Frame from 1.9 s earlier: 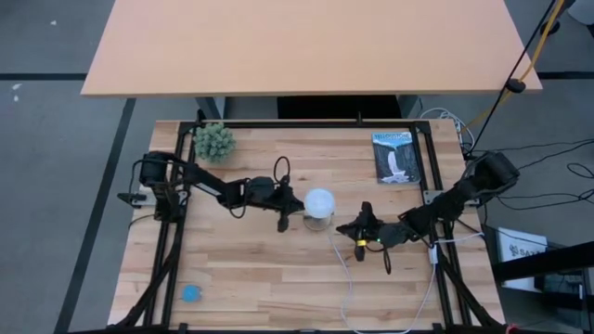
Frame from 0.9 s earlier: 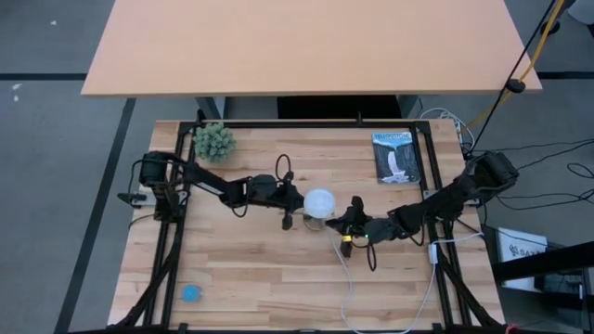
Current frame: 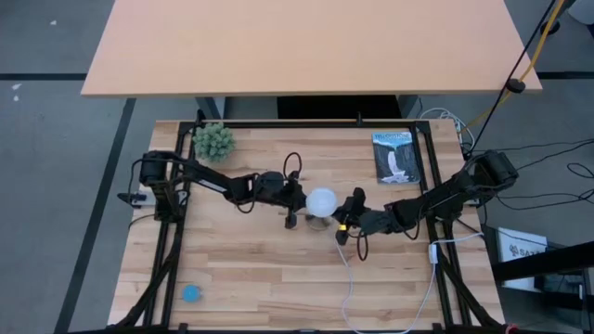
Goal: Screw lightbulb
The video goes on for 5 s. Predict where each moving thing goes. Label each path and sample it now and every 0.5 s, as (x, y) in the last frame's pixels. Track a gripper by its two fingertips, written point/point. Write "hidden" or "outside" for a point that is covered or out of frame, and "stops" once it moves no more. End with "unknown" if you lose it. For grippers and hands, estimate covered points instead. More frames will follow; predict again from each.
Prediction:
white light bulb: (321, 202) (326, 208) (326, 206) (326, 203) (326, 200) (326, 200) (326, 201) (327, 201) (331, 198) (338, 171) (352, 153)
robot's left gripper: (316, 206)/(316, 206) (313, 213)/(313, 213) (319, 211)/(319, 211) (319, 221)/(319, 221) (315, 207)/(315, 207) (320, 203)/(320, 203) (316, 222)/(316, 222) (320, 203)/(320, 203) (319, 219)/(319, 219) (319, 219)/(319, 219) (316, 211)/(316, 211)
robot's right gripper: (326, 209)/(326, 209) (331, 213)/(331, 213) (327, 220)/(327, 220) (333, 207)/(333, 207) (330, 218)/(330, 218) (330, 212)/(330, 212) (336, 204)/(336, 204) (330, 216)/(330, 216) (333, 204)/(333, 204) (333, 205)/(333, 205) (337, 216)/(337, 216)

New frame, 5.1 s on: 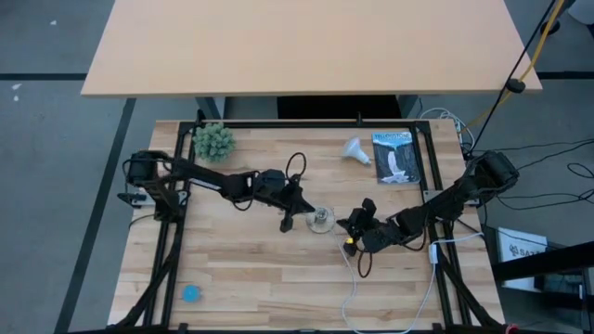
white light bulb: (355, 150) (368, 144) stops
robot's left gripper: (314, 211)/(314, 211) (286, 211)/(286, 211) (258, 220)/(258, 220) (242, 208)/(242, 208) (241, 203)/(241, 203) (239, 210)/(239, 210) stops
robot's right gripper: (337, 221)/(337, 221) (338, 238)/(338, 238) (339, 238)/(339, 238) (339, 238)/(339, 238) (339, 238)/(339, 238) (339, 238)/(339, 238) (339, 238)/(339, 238) (340, 241)/(340, 241) (350, 213)/(350, 213) (356, 205)/(356, 205) (367, 193)/(367, 193)

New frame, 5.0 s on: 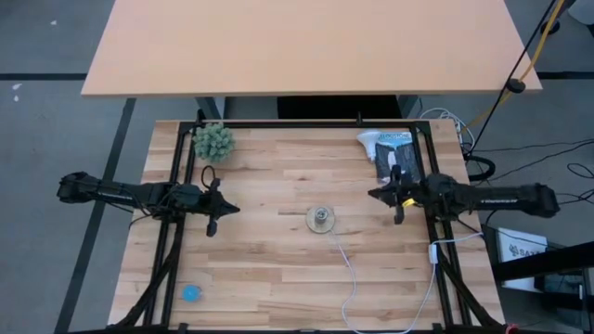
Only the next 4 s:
robot's right gripper: (367, 193)/(367, 193) (379, 210)/(379, 210) (373, 197)/(373, 197) stops

